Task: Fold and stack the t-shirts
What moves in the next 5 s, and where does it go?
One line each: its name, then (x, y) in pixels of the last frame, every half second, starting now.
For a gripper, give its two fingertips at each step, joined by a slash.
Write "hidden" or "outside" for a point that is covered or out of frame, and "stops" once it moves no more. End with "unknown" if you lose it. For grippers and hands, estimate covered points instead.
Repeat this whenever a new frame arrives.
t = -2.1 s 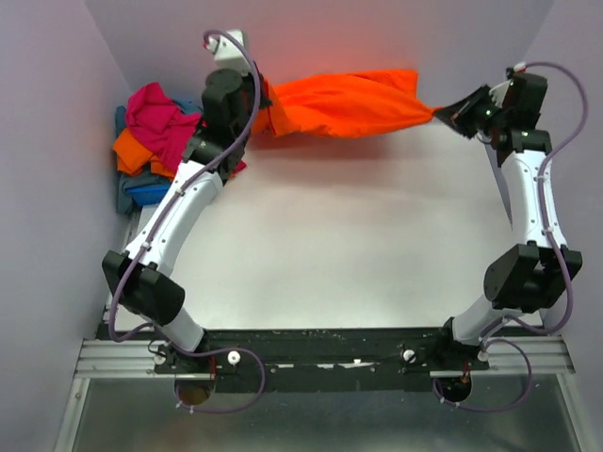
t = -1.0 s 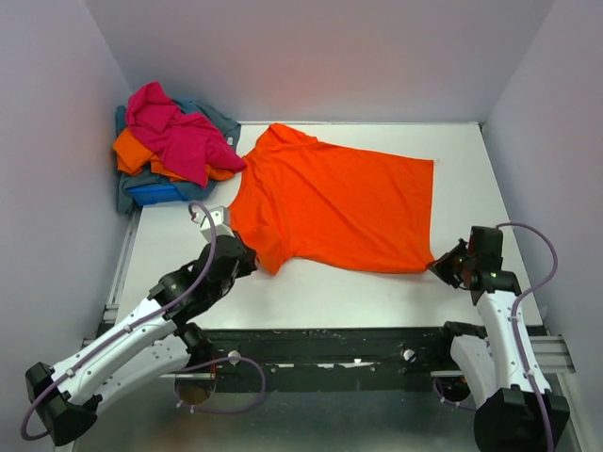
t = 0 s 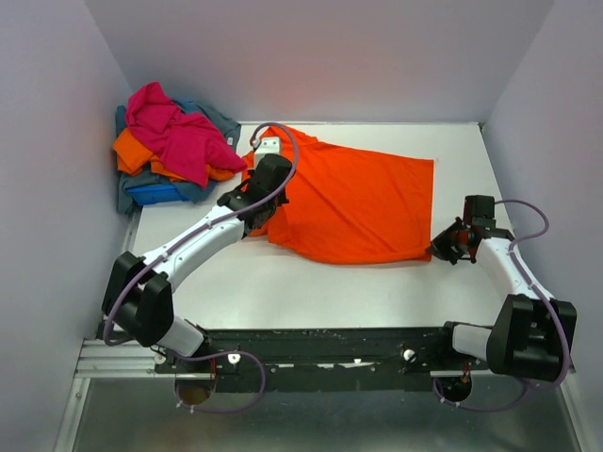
orange t-shirt: (336, 198) (336, 195) (333, 191) (331, 189) (331, 187) (330, 186) stops
robot's left gripper: (275, 189)/(275, 189) (289, 169)/(289, 169) (278, 158)/(278, 158) (269, 150)/(269, 150) (261, 145)/(261, 145) (248, 149)/(248, 149) (248, 135)/(248, 135) (254, 141)/(254, 141) (265, 129)/(265, 129) (276, 138)/(276, 138) (285, 135)/(285, 135)
robot's right gripper: (429, 250)/(429, 250) (429, 247)/(429, 247) (432, 232)/(432, 232) (433, 226)/(433, 226) (433, 217)/(433, 217) (432, 215)/(432, 215) (432, 210)/(432, 210) stops

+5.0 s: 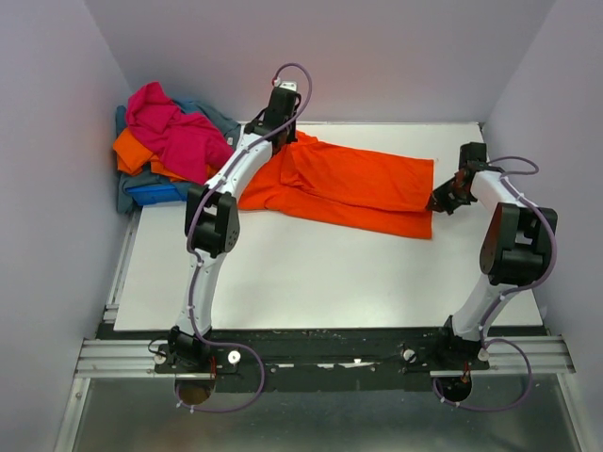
orange t-shirt: (334, 183) (334, 183) (334, 183) (334, 183) (353, 192) (353, 192) (353, 193) (346, 205) (342, 210) stops
robot's left gripper: (285, 135)/(285, 135) (275, 139)/(294, 140) (251, 179)/(271, 175) (240, 199)/(258, 193) (237, 217)/(254, 210) (243, 215)/(256, 208) (253, 213)/(254, 213) (237, 229)/(237, 229) (223, 237)/(231, 230) (227, 239)/(235, 234) (230, 242)/(237, 236)
robot's right gripper: (428, 208)/(429, 209) (427, 211)/(434, 223) (421, 235)/(428, 246) (428, 237)/(428, 237) (450, 250)/(450, 250) (447, 250)/(447, 250) (446, 250)/(446, 250) (452, 260)/(452, 260) (448, 257)/(458, 272) (444, 266)/(451, 275) (448, 269)/(448, 269)

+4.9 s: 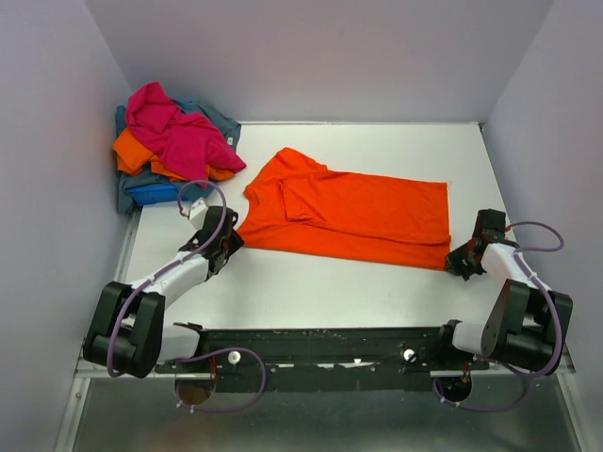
orange t-shirt: (340, 212) (340, 212) (339, 205) (337, 199) (329, 232) (327, 241) stops
robot's left gripper: (230, 243)/(237, 237) (229, 242)/(237, 236) (231, 243)/(231, 243) (226, 201)/(226, 201) (216, 262)/(216, 262) (201, 278)/(215, 260) (216, 222)/(235, 210) (247, 164)/(266, 157) (260, 171)/(274, 166) (277, 173)/(279, 172) (275, 176)/(275, 176)
robot's right gripper: (448, 269)/(448, 269) (448, 270)/(448, 270) (448, 269)/(448, 269) (462, 229)/(462, 229) (443, 285)/(443, 285) (443, 269)/(451, 284) (443, 226)/(449, 232) (433, 207)/(439, 213) (431, 204)/(438, 210) (433, 200)/(439, 206) (439, 195)/(447, 202)

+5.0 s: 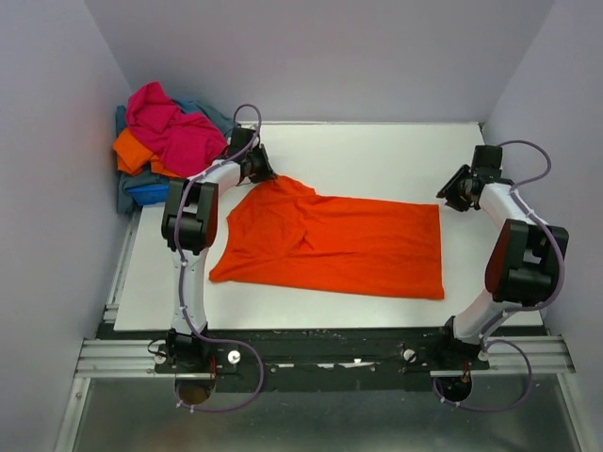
orange t-shirt: (327, 241) (327, 241) (327, 241) (327, 241) (327, 241) (327, 240) (327, 240) (328, 245) (328, 251) (329, 256) (329, 257)
robot's left gripper: (276, 176)/(276, 176) (272, 174)/(272, 174) (265, 160)/(275, 156) (272, 169)/(280, 165) (278, 173)/(278, 173) (275, 170)/(275, 170) (271, 168)/(271, 168) (263, 178)/(263, 178) (256, 199)/(256, 199) (246, 210)/(246, 210) (248, 232)/(248, 232)
robot's right gripper: (439, 196)/(447, 204) (434, 204)/(441, 209) (436, 203)/(436, 204) (438, 202)/(438, 202) (438, 202)/(438, 202) (442, 196)/(442, 196) (443, 201)/(443, 201) (448, 214)/(448, 214) (448, 227)/(448, 227) (445, 242)/(445, 242) (442, 249)/(446, 253)

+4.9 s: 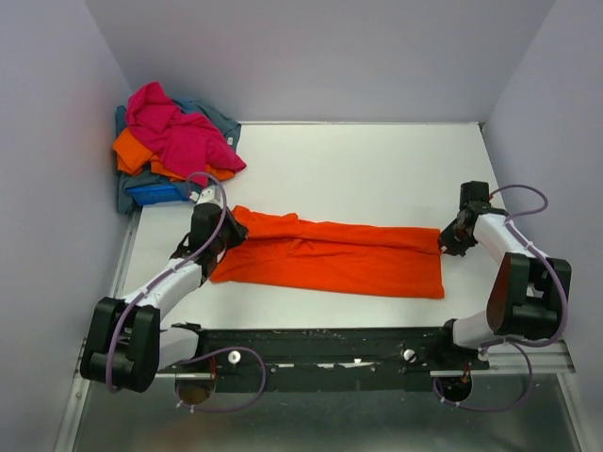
robot's left gripper: (247, 228)/(247, 228) (242, 236)/(251, 233) (245, 239)/(253, 235) (244, 230)/(252, 226) (243, 225)/(251, 222) (240, 225)/(248, 221) (239, 222)/(247, 218) (237, 216)/(243, 213) (234, 222)/(236, 221) stops
robot's right gripper: (442, 248)/(446, 252) (433, 228)/(437, 231) (426, 249)/(426, 249) (395, 240)/(395, 240) (387, 250)/(387, 250) (355, 231)/(355, 231) (341, 238)/(341, 238) (304, 215)/(310, 217) (285, 218)/(292, 220) (292, 227)/(292, 227) (303, 246)/(312, 246)

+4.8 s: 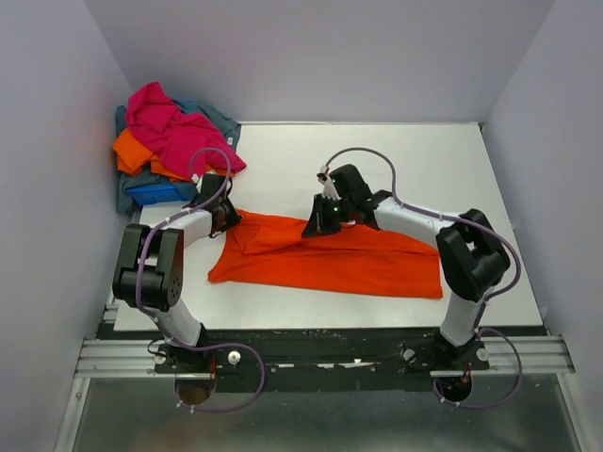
robot's left gripper: (234, 221)/(236, 220) (231, 219)/(235, 217) (236, 213)/(241, 210) (247, 216)/(253, 213) (246, 216)/(252, 213) (246, 214)/(253, 211) (239, 212)/(250, 207) (253, 230)/(264, 226) (237, 243)/(248, 237) (234, 214)/(241, 209) (230, 217)/(235, 214)
robot's right gripper: (302, 237)/(302, 237) (299, 232)/(309, 233) (276, 222)/(284, 222) (265, 227)/(273, 227) (264, 240)/(272, 240) (267, 272)/(274, 271) (273, 258)/(279, 256) (296, 264)/(296, 264) (313, 269)/(313, 269) (343, 235)/(343, 235) (366, 235)/(366, 235)

